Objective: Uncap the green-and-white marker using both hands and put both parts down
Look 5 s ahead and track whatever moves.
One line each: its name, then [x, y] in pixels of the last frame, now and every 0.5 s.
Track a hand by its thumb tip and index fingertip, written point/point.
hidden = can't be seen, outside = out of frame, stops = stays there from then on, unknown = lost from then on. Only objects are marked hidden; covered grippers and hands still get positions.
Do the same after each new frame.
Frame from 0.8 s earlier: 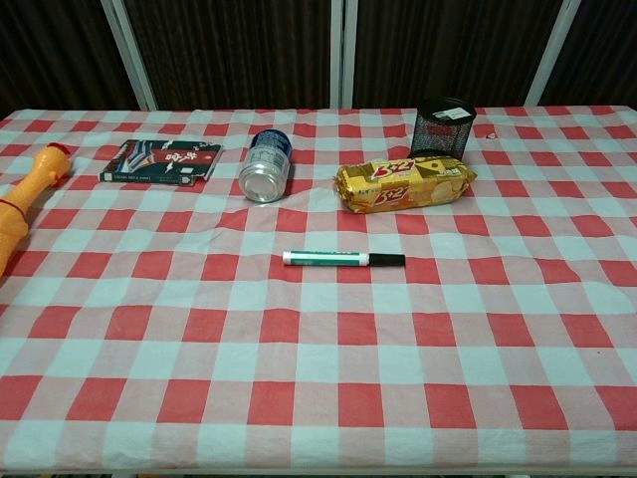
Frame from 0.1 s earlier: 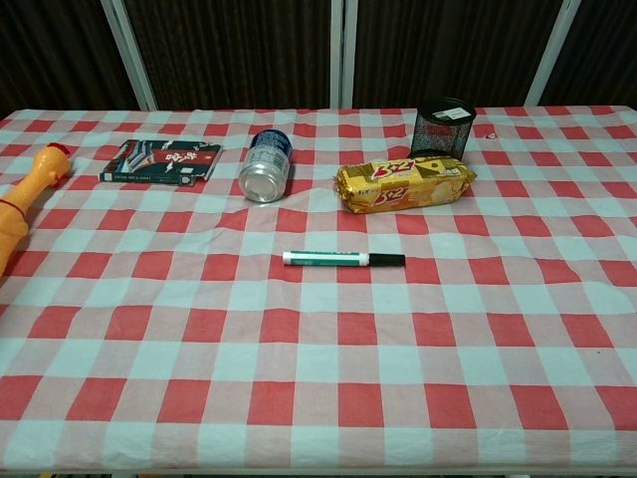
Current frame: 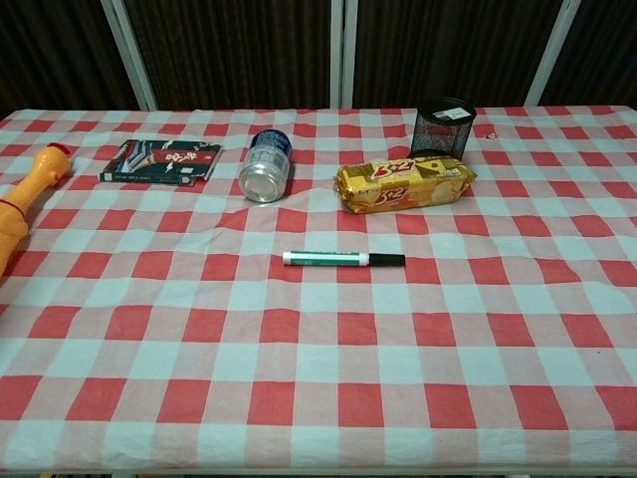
green-and-white marker: [334, 259] [334, 259] [334, 259] [334, 259] [334, 259] [334, 259] [334, 258] [362, 245] [392, 220] [412, 199] [417, 196]
black marker cap: [387, 260] [387, 260] [387, 260] [387, 260] [387, 260] [387, 260] [386, 252] [417, 236] [452, 212] [476, 191] [483, 192]
left robot hand: outside [154, 194]/[180, 137] [282, 222]/[301, 185] [334, 251]/[345, 224] [325, 264]/[333, 239] [317, 268]/[323, 246] [317, 271]/[320, 250] [343, 260]/[345, 239] [371, 236]/[374, 213] [389, 213]/[393, 191] [395, 210]/[399, 188]
right robot hand: outside outside outside outside outside outside outside outside outside [504, 170]/[482, 128] [484, 195]/[468, 160]

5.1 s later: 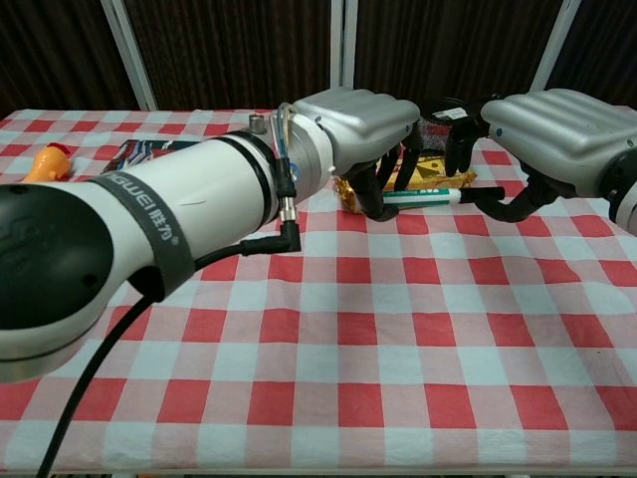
green-and-white marker: [417, 197] [412, 197] [412, 195] [398, 190] [366, 207] [346, 217] [337, 217] [330, 234] [325, 256] stops
black marker cap: [483, 194] [477, 194] [477, 192] [488, 189] [527, 206] [526, 236] [528, 266] [529, 277] stops
left robot hand: [395, 211]/[399, 189] [390, 208]/[394, 187] [391, 207]/[394, 186] [380, 203]/[383, 182] [347, 220]/[352, 198] [327, 229]/[332, 208] [319, 230]/[324, 209] [311, 246]/[317, 225] [304, 265]/[313, 243] [283, 243]/[298, 207] outside
right robot hand: [478, 203]/[463, 170] [474, 207]/[464, 181] [471, 204]/[469, 188] [482, 201]/[483, 186] [521, 217]/[523, 201] [521, 246]/[522, 231] [536, 257]/[514, 219] outside outside outside outside

